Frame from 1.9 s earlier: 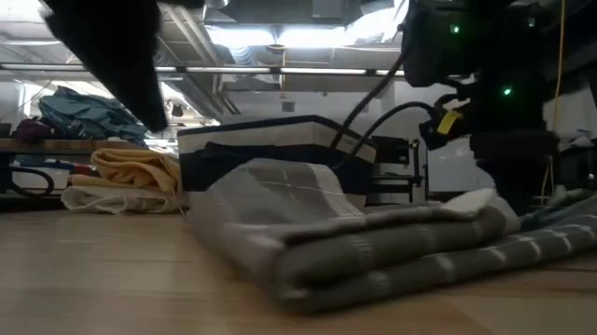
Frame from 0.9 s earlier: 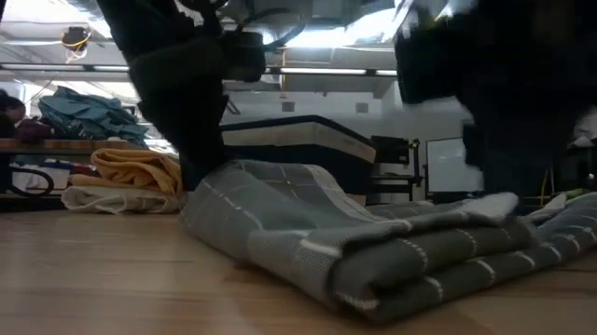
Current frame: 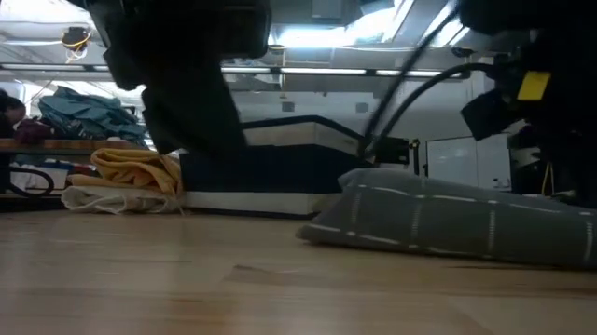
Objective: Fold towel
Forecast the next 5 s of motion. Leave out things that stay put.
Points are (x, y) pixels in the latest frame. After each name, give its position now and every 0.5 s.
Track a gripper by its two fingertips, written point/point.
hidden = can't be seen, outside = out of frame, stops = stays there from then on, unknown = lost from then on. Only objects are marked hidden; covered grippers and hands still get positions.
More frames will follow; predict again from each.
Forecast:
grey checked towel: (466, 221) (471, 221) (471, 224) (473, 214) (476, 201) (476, 221) stops
robot's left gripper: (233, 167)/(234, 150) (325, 131)/(329, 119) (347, 204)/(353, 199) (320, 241)/(324, 227) (402, 133)/(405, 115) (335, 210)/(331, 189) (298, 228)/(236, 231) (297, 229)/(238, 232) (335, 185)/(270, 220) (349, 168)/(296, 211) (354, 164)/(297, 217)
robot's right gripper: (595, 231)/(590, 229) (560, 176)/(554, 176) (578, 133)/(570, 135) outside outside outside outside outside outside outside outside

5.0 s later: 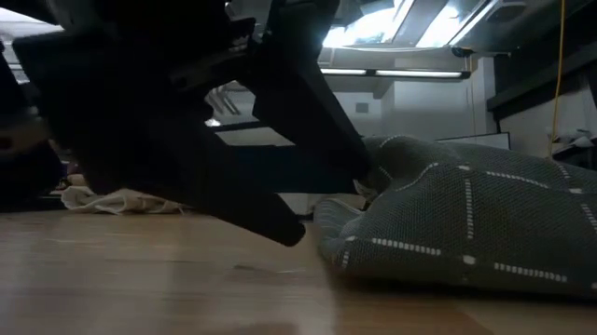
grey checked towel: (477, 221) (476, 226) (478, 218) (466, 216) (445, 206) (387, 169) (372, 162) (367, 170) (329, 177) (280, 186) (230, 194)
robot's left gripper: (354, 164)/(297, 217) (388, 173)/(328, 246) (400, 186)/(333, 271) (341, 244)/(325, 262) (351, 141)/(350, 142) outside outside outside (286, 5)/(287, 4) (237, 51)/(237, 51) (155, 129)/(155, 129)
robot's right gripper: outside outside outside outside outside outside outside (504, 39)/(504, 39) (421, 69)/(420, 69) (368, 82)/(368, 82) (290, 73)/(290, 73)

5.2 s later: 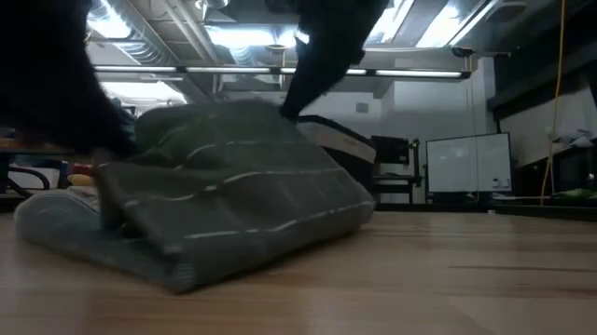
grey checked towel: (210, 197) (183, 211) (177, 214) (177, 214) (174, 212) stops
navy and white striped basket: (276, 167) (275, 168) (275, 168) (275, 168) (275, 168) (275, 168) (275, 168) (275, 168) (275, 168) (275, 168) (304, 168)
robot's left gripper: (131, 150)/(131, 150) (41, 191)/(41, 191) (33, 192)/(39, 194) (35, 193)/(42, 194) (33, 191)/(43, 191) (11, 181)/(18, 184) outside outside outside stops
robot's right gripper: (285, 107)/(285, 107) (289, 180)/(290, 179) (313, 186)/(312, 184) (288, 129)/(287, 131) (279, 192)/(279, 193) (294, 199)/(294, 201) (312, 206)/(312, 207) (282, 172)/(282, 173) (251, 91)/(253, 91) (286, 135)/(288, 135) (354, 166)/(355, 166)

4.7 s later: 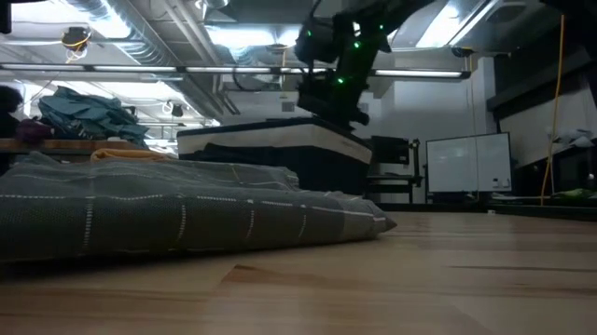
grey checked towel: (173, 209) (173, 209) (173, 209) (173, 209) (173, 209) (173, 209) (173, 209) (173, 210) (171, 210) (164, 208) (149, 203)
navy and white striped basket: (275, 168) (323, 168) (365, 170) (380, 171) stops
robot's left gripper: outside outside outside outside outside outside outside outside/(31, 227) outside/(28, 224) outside/(55, 223) outside/(76, 218)
robot's right gripper: (315, 151)/(316, 151) (391, 163)/(391, 163) (427, 147)/(427, 146) (402, 124)/(402, 123) (389, 85)/(390, 86) (417, 50)/(416, 56) (404, 118)/(401, 135) (340, 156)/(344, 173) (310, 187)/(321, 202) (300, 202)/(312, 220) (279, 202)/(280, 204)

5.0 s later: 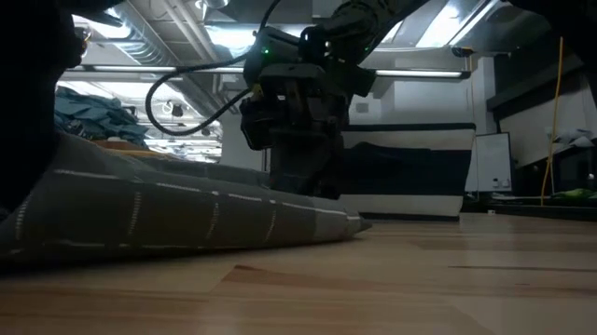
grey checked towel: (149, 203) (135, 202) (146, 187) (157, 172) (169, 168) (182, 180) (195, 192) (190, 187) (177, 178) (173, 185) (173, 197)
navy and white striped basket: (380, 171) (380, 171) (380, 171) (380, 171) (373, 171) (358, 170) (342, 170) (333, 169) stops
robot's left gripper: outside/(76, 218) outside outside outside outside outside outside outside outside outside outside
robot's right gripper: (279, 202)/(280, 204) (258, 191)/(259, 193) (207, 115)/(208, 116) (202, 100)/(203, 101) (221, 115)/(222, 116) (246, 151)/(246, 152) (268, 160)/(269, 161) (267, 144)/(267, 145) (241, 114)/(245, 122) (237, 109)/(244, 124) (206, 68)/(217, 79)

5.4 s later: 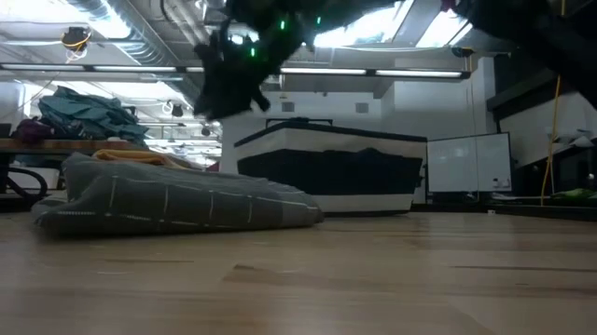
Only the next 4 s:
navy and white striped basket: (331, 169) (391, 166) (433, 167) (448, 174) stops
robot's left gripper: outside outside outside outside (50, 21)/(54, 17) outside outside outside outside/(8, 150)
robot's right gripper: (191, 104)/(204, 110) (242, 161)/(254, 161) (303, 187)/(311, 183) (279, 173)/(288, 174) (273, 138)/(283, 148) (305, 127)/(311, 141) (298, 139)/(302, 147) (303, 107)/(306, 126) outside

